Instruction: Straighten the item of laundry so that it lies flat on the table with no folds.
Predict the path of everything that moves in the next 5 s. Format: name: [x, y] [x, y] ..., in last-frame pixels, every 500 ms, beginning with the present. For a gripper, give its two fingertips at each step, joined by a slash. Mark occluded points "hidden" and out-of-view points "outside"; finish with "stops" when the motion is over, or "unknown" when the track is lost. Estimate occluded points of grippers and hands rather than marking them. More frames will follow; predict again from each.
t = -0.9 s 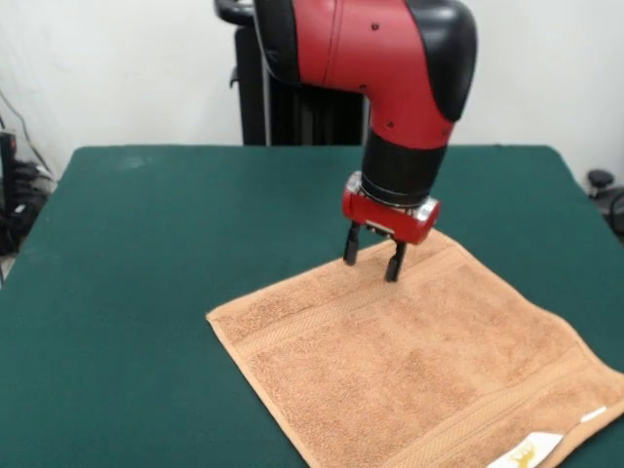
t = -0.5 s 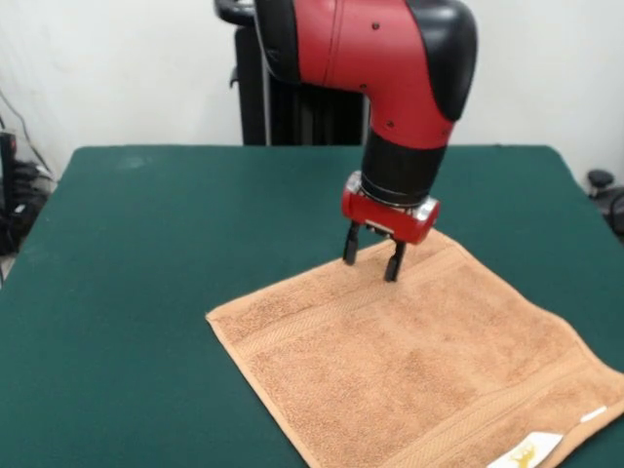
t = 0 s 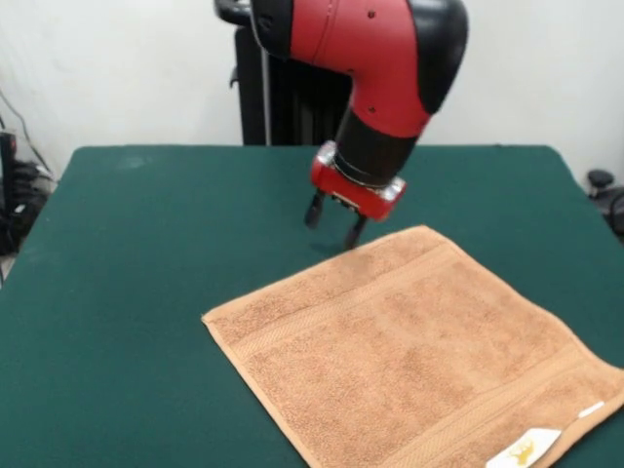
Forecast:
gripper: [348, 249]/[320, 232] [294, 220]/[270, 202] [284, 214]/[260, 194] [241, 145]/[217, 122] [233, 152]/[207, 130] [278, 242]/[249, 223] [349, 288]/[319, 270] [386, 313]/[356, 295] [384, 318]/[353, 299] stops

